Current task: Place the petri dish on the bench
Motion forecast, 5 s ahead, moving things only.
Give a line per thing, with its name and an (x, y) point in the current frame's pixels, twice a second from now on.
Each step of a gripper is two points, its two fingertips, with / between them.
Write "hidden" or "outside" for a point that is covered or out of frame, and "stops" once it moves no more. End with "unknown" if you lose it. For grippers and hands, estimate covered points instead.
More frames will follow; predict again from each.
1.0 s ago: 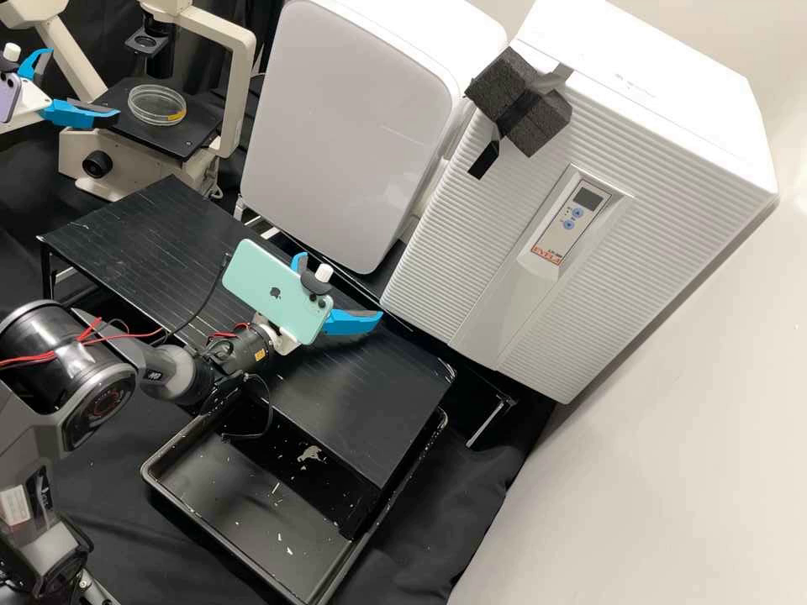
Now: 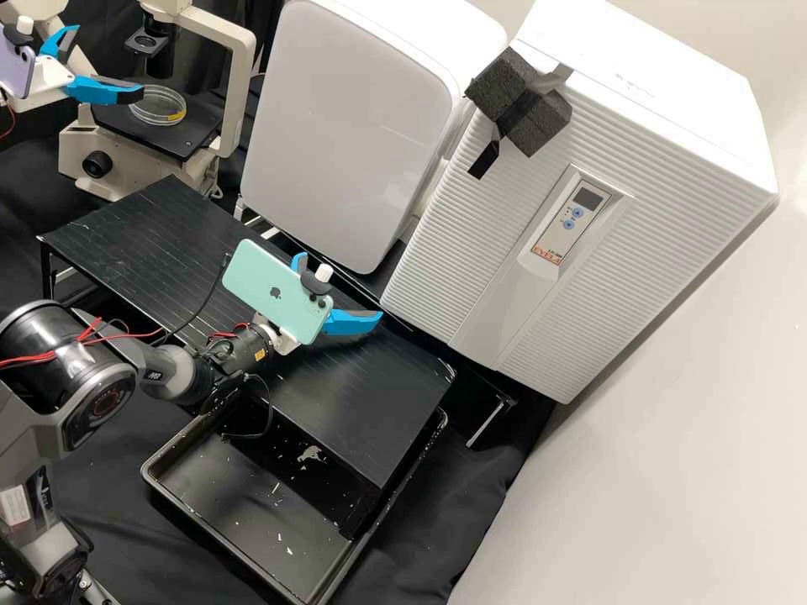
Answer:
clear petri dish: (158, 105) (158, 105) (158, 105) (158, 105) (158, 105) (158, 105) (159, 106) (155, 107) (135, 105) (129, 104) (165, 158)
left gripper: (144, 89)/(78, 29) (161, 112)/(101, 55) (176, 129)/(119, 75) (182, 127)/(124, 74) (188, 125)/(129, 73) (187, 121)/(140, 77) (185, 120)/(144, 79) (181, 121)/(140, 81) (161, 119)/(121, 79) (154, 119)/(116, 78) (178, 178)/(164, 127)

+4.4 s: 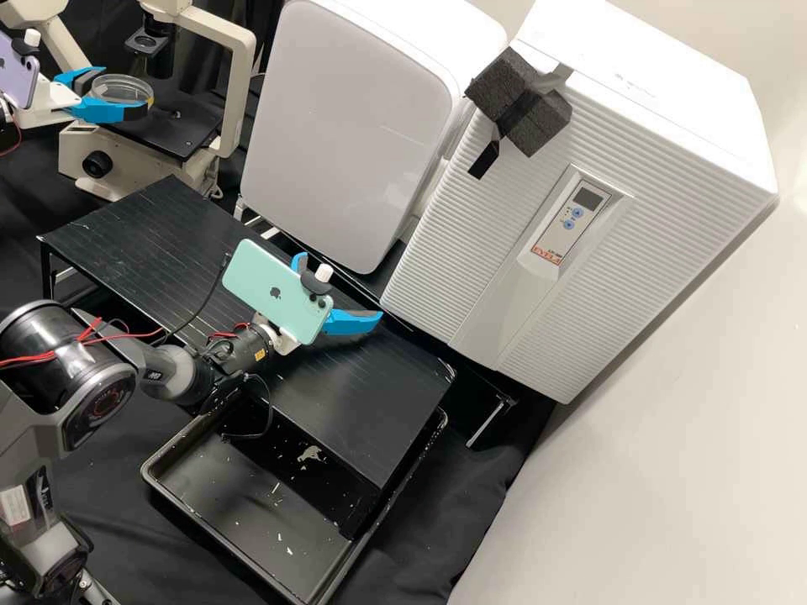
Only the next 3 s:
clear petri dish: (122, 93) (158, 147) (193, 200) (215, 245) (230, 285) stops
left gripper: (149, 107)/(106, 68) (173, 166)/(154, 117) (197, 225)/(203, 167) (215, 270)/(230, 212) (228, 305)/(243, 253) (230, 309)/(245, 255) (211, 297)/(231, 231)

